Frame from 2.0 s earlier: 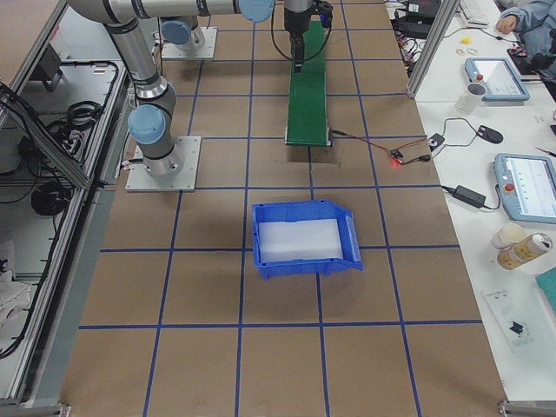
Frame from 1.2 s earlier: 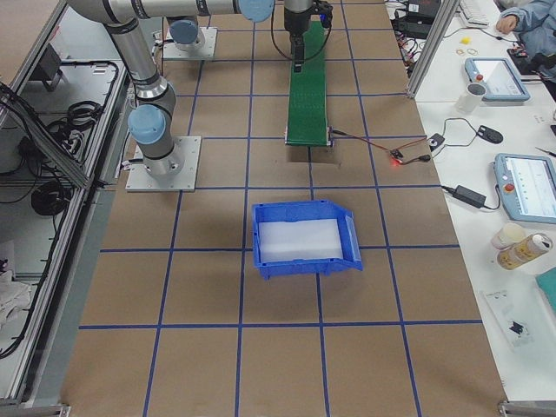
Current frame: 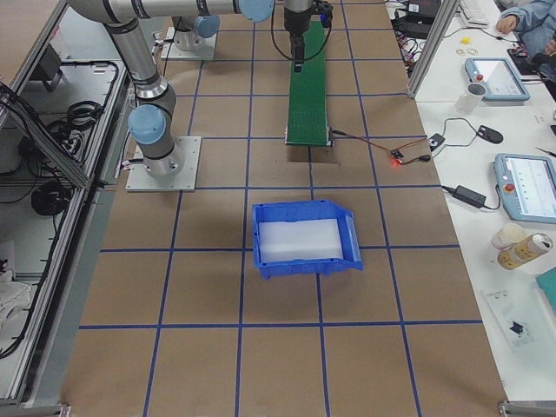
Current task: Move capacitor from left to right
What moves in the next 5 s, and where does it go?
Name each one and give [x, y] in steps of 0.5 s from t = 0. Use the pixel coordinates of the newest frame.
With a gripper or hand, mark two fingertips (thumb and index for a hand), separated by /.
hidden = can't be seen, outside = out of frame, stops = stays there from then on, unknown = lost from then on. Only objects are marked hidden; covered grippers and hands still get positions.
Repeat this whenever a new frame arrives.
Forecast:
robot's left gripper: outside outside outside outside/[282, 1] outside/[280, 3] outside outside outside [317, 11]/[317, 14] [311, 21]/[311, 24] [310, 23]/[310, 26]

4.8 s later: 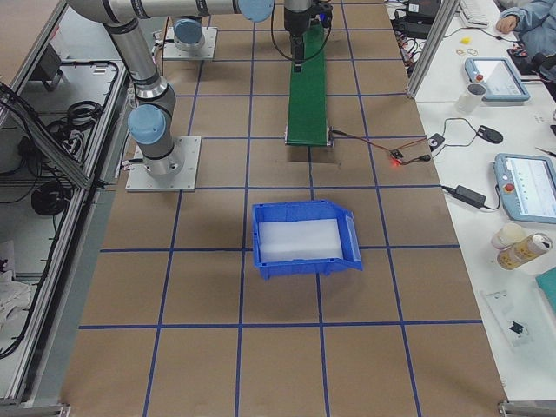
bystander's hand: [505, 31]/[499, 30] outside outside outside outside [533, 15]/[527, 13] outside outside outside outside outside
robot's left gripper: [310, 23]/[310, 26] [308, 17]/[310, 24] outside/[300, 1] outside outside stops
robot's right gripper: [294, 55]/[297, 72] [295, 56]/[297, 72] [294, 56]/[297, 73] [296, 63]/[299, 80] [306, 81]/[309, 98] [308, 97]/[310, 115] [308, 101]/[310, 118] [312, 98]/[314, 116] stops

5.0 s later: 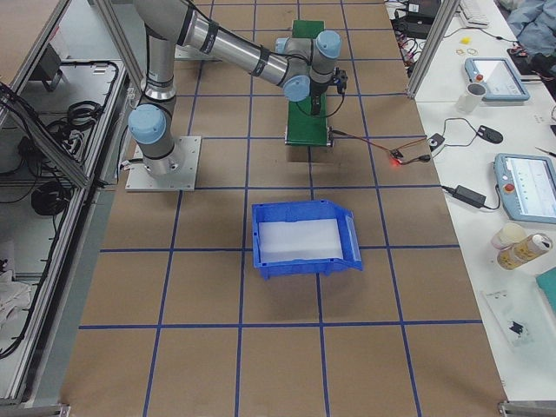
small dark capacitor: hidden hidden hidden hidden [315, 128] [317, 169] [319, 209] [316, 234] [310, 245] stops
bystander's hand: outside [526, 17]/[527, 21] [518, 21]/[520, 25] [504, 30]/[507, 34] [494, 35]/[497, 39] [494, 28]/[496, 32] [494, 21]/[495, 26] [494, 16]/[494, 20] [494, 12]/[491, 16] stops
robot's right gripper: [312, 97]/[312, 115] [312, 96]/[312, 115] [312, 97]/[313, 115] [311, 102]/[312, 119] [311, 116]/[311, 122] [321, 137]/[323, 143] [318, 195]/[322, 203] [312, 237]/[316, 245] [310, 241]/[314, 250] [310, 210]/[322, 234] [311, 136]/[321, 157]

